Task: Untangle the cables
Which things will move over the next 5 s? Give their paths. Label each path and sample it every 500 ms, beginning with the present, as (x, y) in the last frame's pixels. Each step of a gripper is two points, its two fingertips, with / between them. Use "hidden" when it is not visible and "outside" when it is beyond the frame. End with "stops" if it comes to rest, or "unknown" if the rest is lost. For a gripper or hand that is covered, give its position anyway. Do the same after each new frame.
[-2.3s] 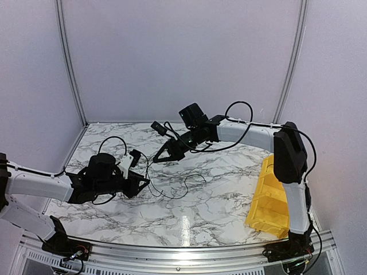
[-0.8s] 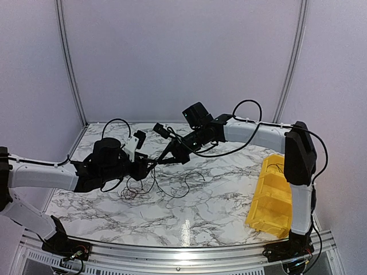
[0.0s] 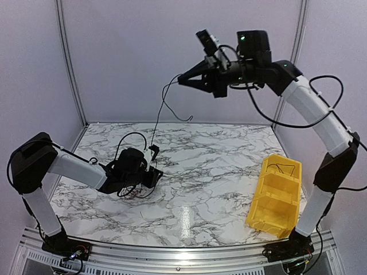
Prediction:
thin black cable: (166, 112) (221, 84) (275, 67) (284, 89) (290, 110) (304, 125) (297, 122) (291, 128) (287, 146) (286, 162) (286, 170)
robot's left gripper: (153, 169)/(162, 173) (148, 167)/(157, 171) (142, 168)/(152, 172) (140, 159)/(151, 163) (135, 148)/(147, 149) (137, 152)/(149, 153) (137, 152)/(149, 153) (137, 153)/(150, 154) (137, 154)/(149, 156) stops
robot's right gripper: (179, 82)/(179, 81) (225, 59)/(225, 59) (276, 35)/(276, 34) (296, 57)/(296, 57) (304, 72)/(304, 72) (303, 98)/(303, 98) (312, 72)/(312, 72) (302, 97)/(302, 97) (297, 117)/(297, 117) (290, 142)/(290, 142) (282, 161)/(282, 161)

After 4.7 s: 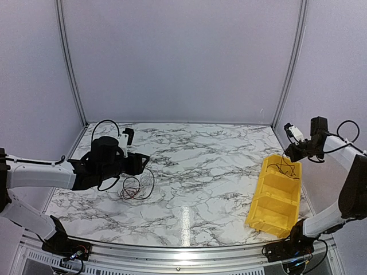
thick dark red cable: (139, 185) (139, 185) (139, 185) (139, 185) (139, 185) (139, 185) (138, 178) (138, 171) (139, 156) (142, 153) (140, 151)
thin red cable: (130, 192) (130, 192) (130, 192) (130, 192) (130, 192) (130, 192) (131, 187) (132, 181) (138, 184) (142, 185) (142, 185)
robot's left gripper: (136, 156)/(149, 158) (136, 156)/(148, 158) (135, 157)/(148, 159) (130, 167)/(143, 169) (125, 175)/(137, 176) (123, 179)/(129, 180) (125, 181)/(126, 181) (127, 165)/(127, 165) (123, 129)/(123, 129) (128, 140)/(128, 140) (128, 144)/(134, 146)
robot's right gripper: (285, 153)/(286, 153) (281, 168)/(281, 168) (285, 163)/(291, 160) (268, 149)/(272, 146) (206, 157)/(207, 153) (186, 171)/(186, 169) (186, 175)/(186, 173) (186, 174)/(186, 173) (172, 117)/(173, 110) (148, 142)/(149, 134) (143, 143)/(143, 142)

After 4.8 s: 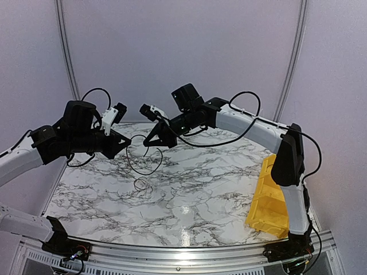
thick dark red cable: (143, 156) (135, 142) (177, 136) (219, 131) (256, 130) (267, 153) (278, 175) (282, 188) (280, 187) stops
thin white cable: (147, 186) (148, 183) (150, 184) (153, 185) stops
robot's left gripper: (130, 142)/(130, 142) (135, 162)/(139, 162) (137, 176)/(143, 176) (134, 165)/(143, 165) (131, 159)/(141, 159) (130, 159)/(141, 159) (130, 159)/(141, 159) (130, 160)/(141, 160) (129, 165)/(140, 166) (125, 175)/(132, 175) (124, 178)/(132, 178)
robot's right gripper: (145, 145)/(145, 144) (143, 134)/(143, 134) (156, 95)/(156, 95) (215, 96)/(215, 95) (273, 115)/(273, 115) (285, 150)/(285, 150) (287, 174)/(287, 174) (286, 190)/(288, 187) (277, 162)/(281, 156) (222, 157)/(223, 153) (197, 169)/(197, 168)

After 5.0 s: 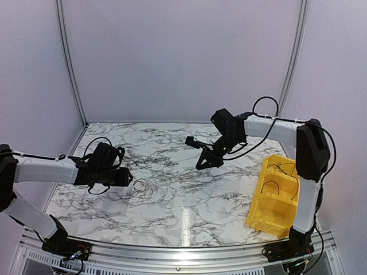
thin red cable: (142, 185) (142, 185) (142, 185) (141, 185) (136, 154) (132, 144) (136, 146) (144, 148) (156, 128) (174, 105) (226, 132)
robot's left gripper: (124, 178)/(132, 178) (130, 183)/(135, 183) (131, 181)/(135, 181) (134, 184)/(134, 184) (127, 155)/(127, 155) (108, 117)/(108, 117) (126, 142)/(126, 142) (135, 142)/(135, 143) (136, 141)/(139, 142) (130, 164)/(135, 165) (133, 136)/(148, 136)
robot's right gripper: (197, 169)/(197, 168) (191, 181)/(191, 179) (192, 182)/(192, 181) (193, 184)/(192, 183) (193, 182)/(193, 182) (171, 111)/(172, 103) (148, 133)/(149, 124) (143, 138)/(143, 138) (143, 136)/(143, 136) (177, 89)/(177, 89) (239, 113)/(239, 113)

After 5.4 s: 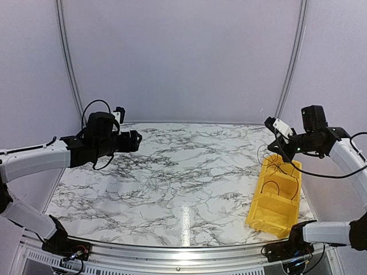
thin red cable: (268, 158) (275, 179) (276, 187) stops
thin white cable: (156, 183) (156, 183) (156, 183) (156, 183) (156, 183) (156, 183) (156, 183) (153, 183) (148, 183) stops
robot's left gripper: (124, 138)/(142, 137) (128, 137)/(142, 140) (118, 131)/(134, 135) (94, 123)/(111, 123) (92, 178)/(106, 178) (128, 178)/(138, 178) (140, 182)/(145, 183) (139, 171)/(139, 171) (137, 170)/(137, 170) (137, 156)/(137, 156) (138, 163)/(138, 163)
robot's right gripper: (269, 147)/(269, 147) (277, 170)/(277, 170) (274, 168)/(276, 162) (232, 157)/(233, 150) (197, 165)/(197, 161) (198, 184)/(199, 178) (206, 173)/(207, 167) (207, 170)/(207, 164) (207, 161)/(208, 155) (182, 128)/(184, 118) (149, 168)/(150, 159)

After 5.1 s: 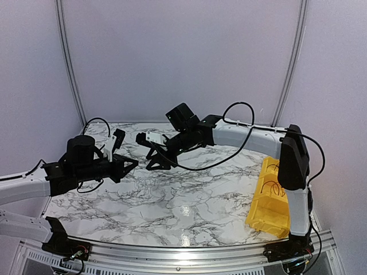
thin white cable: (146, 184) (146, 184) (148, 180) (158, 161) (178, 151) (190, 161) (178, 161) (176, 171) (176, 181) (177, 185) (177, 184)
robot's left gripper: (138, 163)/(138, 163) (139, 163)/(139, 163) (139, 169)/(143, 171) (145, 171)/(146, 172) (140, 164)/(141, 165) (145, 159)/(154, 162) (159, 160)/(167, 162) (167, 166)/(173, 166) (146, 165)/(156, 164) (134, 176)/(144, 173) (133, 177)/(144, 175)
robot's right gripper: (149, 168)/(149, 158) (143, 164)/(143, 164) (142, 158)/(142, 158) (146, 136)/(146, 136) (180, 65)/(180, 65) (179, 90)/(179, 90) (177, 90)/(177, 90) (175, 97)/(175, 97) (176, 155)/(178, 150) (163, 174)/(166, 169) (163, 175)/(163, 175)

